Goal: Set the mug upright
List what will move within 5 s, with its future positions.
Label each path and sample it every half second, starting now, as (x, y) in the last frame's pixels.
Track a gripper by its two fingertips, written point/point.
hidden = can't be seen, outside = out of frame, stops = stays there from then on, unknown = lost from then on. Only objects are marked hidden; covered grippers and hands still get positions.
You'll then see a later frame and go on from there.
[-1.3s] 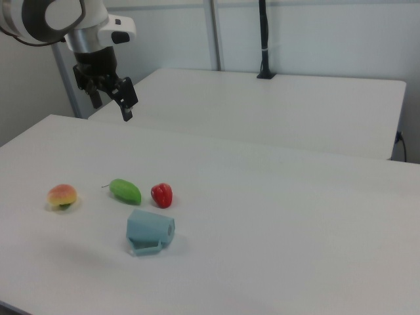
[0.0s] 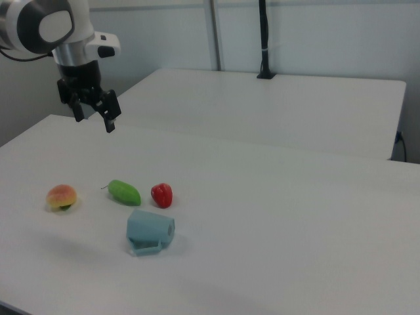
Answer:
light blue mug: (150, 232) (150, 232) (150, 232) (150, 232) (151, 232) (155, 233) (159, 234) (150, 223) (133, 208) (113, 198) (117, 206)
gripper: (111, 131)/(83, 122) (99, 157)/(70, 153) (120, 182)/(95, 185) (137, 192)/(113, 201) (149, 217)/(126, 229) (172, 219)/(151, 233) (172, 223)/(166, 227) (166, 224)/(164, 225) (148, 203)/(146, 203) (130, 201)/(127, 200) (134, 211)/(131, 211)

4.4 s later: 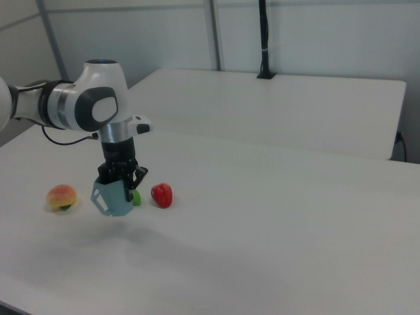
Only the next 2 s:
light blue mug: (113, 197) (116, 205) (119, 211) stops
gripper: (131, 201)/(129, 200) (133, 209)/(130, 209) (138, 214)/(130, 214) (148, 197)/(118, 196) (129, 140)/(102, 132)

